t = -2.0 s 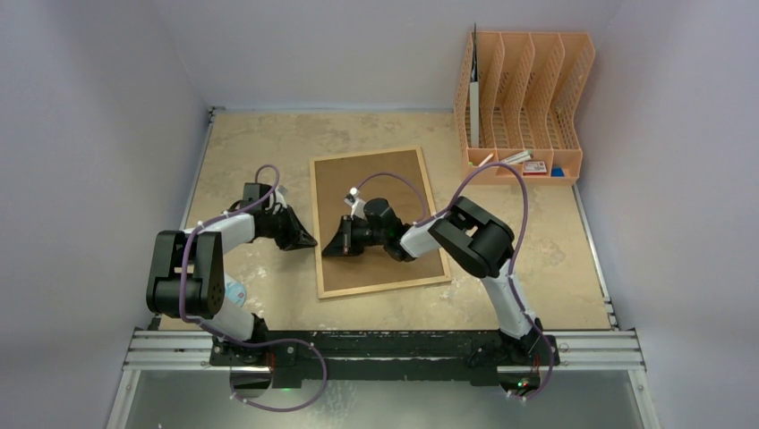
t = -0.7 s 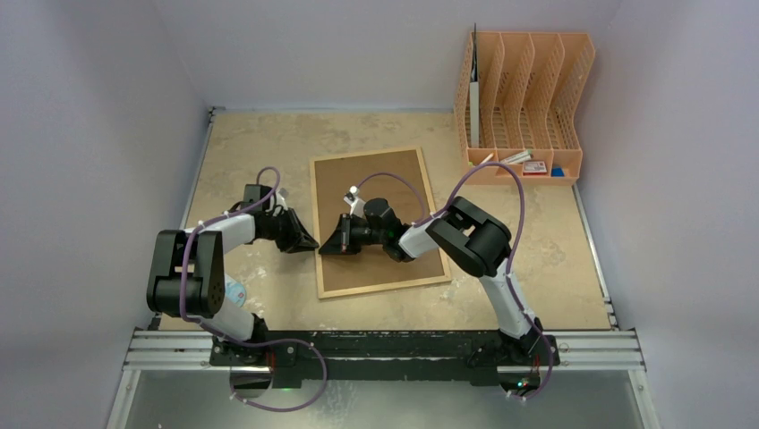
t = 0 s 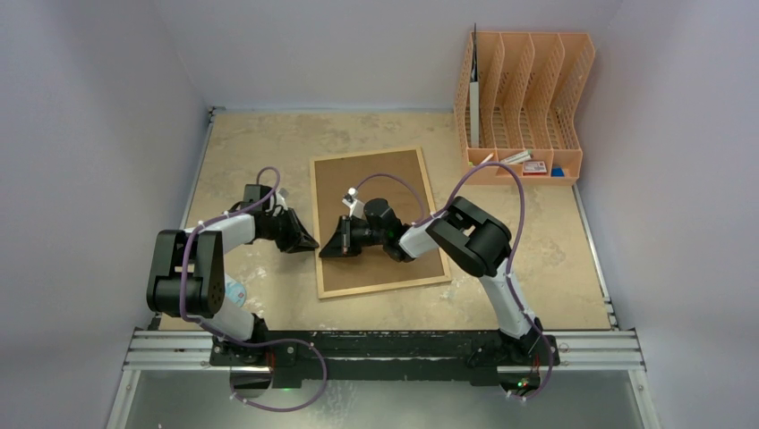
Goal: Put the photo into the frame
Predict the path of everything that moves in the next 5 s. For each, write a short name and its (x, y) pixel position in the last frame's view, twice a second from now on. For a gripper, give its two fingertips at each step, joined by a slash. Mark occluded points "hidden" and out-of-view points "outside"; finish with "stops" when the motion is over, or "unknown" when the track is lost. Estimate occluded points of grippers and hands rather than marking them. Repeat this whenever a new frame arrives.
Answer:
robot's right gripper: (320, 255)/(320, 255) (320, 254)/(320, 254) (321, 254)/(321, 254) (322, 253)/(322, 253) (324, 252)/(324, 252) (323, 223)/(326, 224) (312, 207)/(313, 207) (319, 212)/(319, 212) stops

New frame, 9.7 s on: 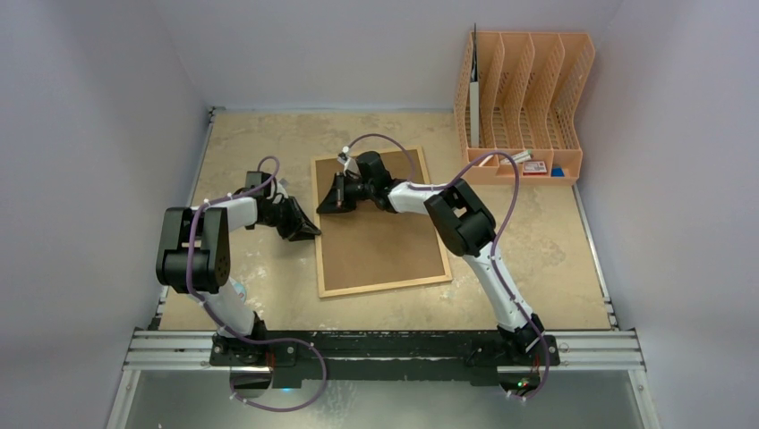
wooden picture frame: (376, 222) (376, 222) (376, 222) (376, 222) (376, 222) (376, 222) (382, 225) (394, 232) (401, 238) stops
robot's left gripper: (315, 236)/(319, 233) (315, 236)/(319, 233) (315, 236)/(319, 233) (315, 236)/(319, 233) (312, 232)/(318, 226) (304, 201)/(314, 193) (316, 202)/(320, 200) (329, 231)/(331, 229) stops
robot's right gripper: (318, 213)/(318, 213) (319, 214)/(319, 214) (321, 213)/(321, 213) (325, 214)/(325, 214) (335, 197)/(335, 197) (338, 183)/(339, 184) (341, 190)/(341, 190) (328, 194)/(330, 194) (325, 205)/(326, 205) stops

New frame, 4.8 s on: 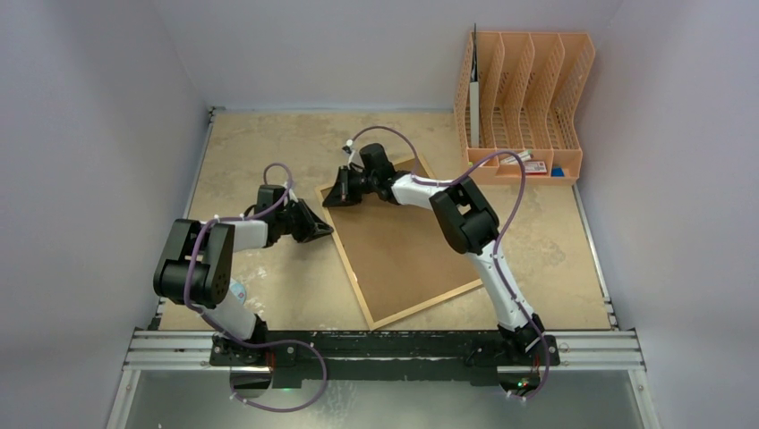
robot's left gripper: (330, 234)/(331, 232) (329, 234)/(331, 232) (326, 235)/(332, 230) (327, 234)/(330, 230) (327, 234)/(330, 231) (327, 234)/(330, 231) (327, 234)/(330, 231) (327, 234)/(330, 231) (326, 233)/(329, 229) (296, 184)/(310, 175) (324, 177)/(342, 174)
robot's right gripper: (325, 205)/(325, 205) (332, 202)/(332, 202) (329, 202)/(329, 202) (327, 206)/(327, 206) (326, 206)/(326, 206) (327, 205)/(327, 205) (326, 202)/(326, 202) (329, 207)/(329, 207) (328, 202)/(328, 202) (367, 170)/(370, 171) (427, 238)/(454, 249)

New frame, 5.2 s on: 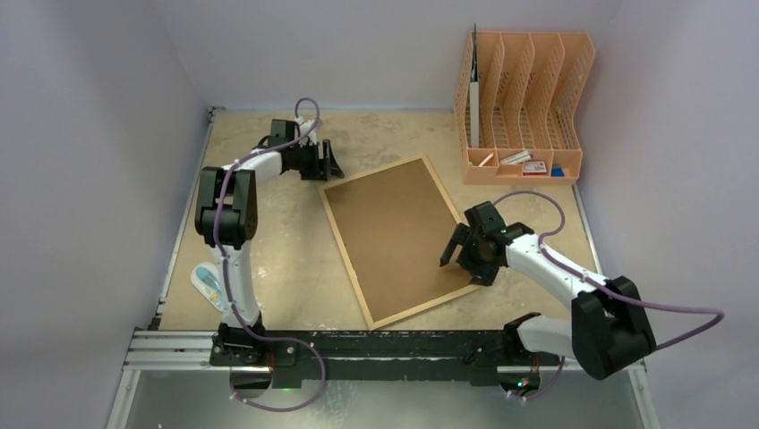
wooden picture frame: (402, 238) (402, 238) (394, 237) (385, 235) (371, 216) stops
robot's left gripper: (329, 177)/(344, 175) (330, 179)/(342, 178) (330, 182)/(340, 180) (313, 190)/(319, 189) (281, 227)/(287, 224) (284, 251)/(293, 246) (283, 259)/(296, 251) (283, 258)/(286, 256) stops
robot's right gripper: (442, 265)/(469, 280) (444, 255)/(469, 272) (446, 280)/(474, 298) (442, 270)/(459, 280) (432, 210)/(445, 215) (422, 185)/(441, 191) (369, 184)/(384, 188) (301, 231)/(303, 231) (290, 236)/(290, 236) stops

